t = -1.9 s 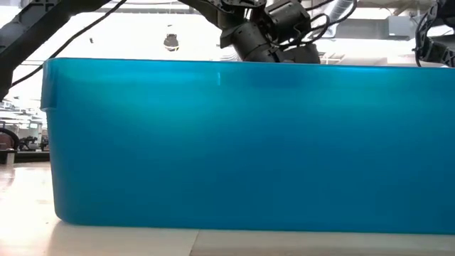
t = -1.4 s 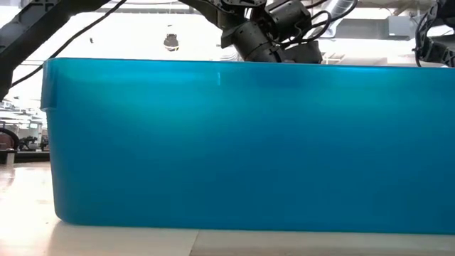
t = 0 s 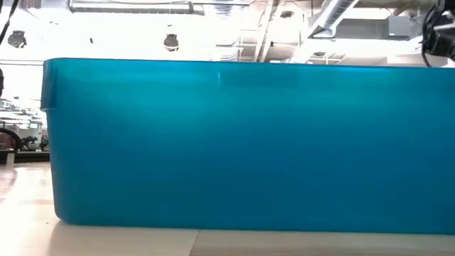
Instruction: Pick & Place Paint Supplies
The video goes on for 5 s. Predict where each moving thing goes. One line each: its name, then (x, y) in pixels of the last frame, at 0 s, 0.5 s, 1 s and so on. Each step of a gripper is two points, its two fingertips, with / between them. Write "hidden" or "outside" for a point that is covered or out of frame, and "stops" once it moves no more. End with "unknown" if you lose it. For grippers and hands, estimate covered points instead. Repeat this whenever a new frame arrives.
robot's left gripper: outside outside (170, 10)/outside outside outside outside outside outside outside outside outside

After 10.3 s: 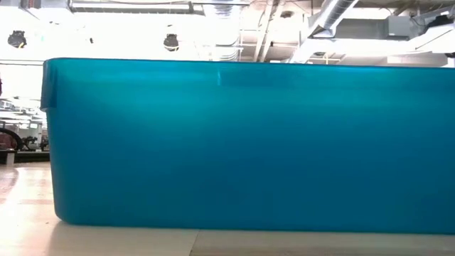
robot's right gripper: outside outside outside outside outside outside outside (236, 40)/(242, 47) (247, 72)/(253, 76) (250, 84)/(255, 87) (248, 100)/(252, 103)

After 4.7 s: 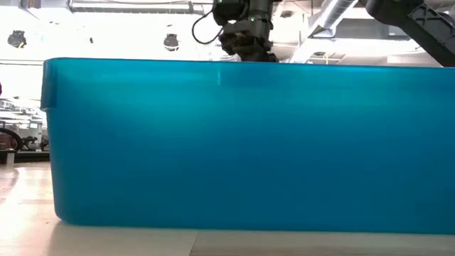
robot's right gripper: (249, 89)/(254, 92) (245, 101)/(249, 103) (245, 104)/(250, 106) (249, 108)/(253, 110) (242, 117)/(246, 118) (245, 122)/(249, 124) (242, 126)/(246, 127) (243, 127)/(247, 128) (245, 127)/(249, 128) (246, 127)/(249, 128) (249, 131)/(252, 132)

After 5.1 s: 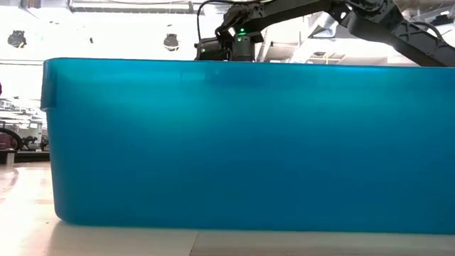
robot's left gripper: outside outside outside outside outside outside outside (239, 79)/(242, 72) (237, 112)/(240, 107) (237, 125)/(241, 121) (239, 121)/(244, 117)
robot's right gripper: (245, 134)/(249, 135) (245, 137)/(251, 138) (241, 128)/(248, 130) (227, 74)/(234, 81) outside outside outside outside outside outside outside

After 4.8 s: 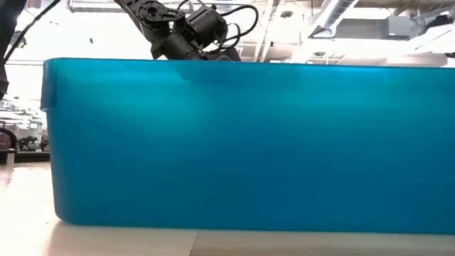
robot's left gripper: (240, 121)/(245, 116) (237, 131)/(242, 128) (237, 132)/(241, 130) (236, 133)/(239, 131) (236, 133)/(239, 131) (238, 132)/(241, 130) (238, 139)/(241, 137) (238, 140)/(240, 138) (238, 139)/(240, 138) (239, 117)/(240, 114) (168, 81)/(166, 77)

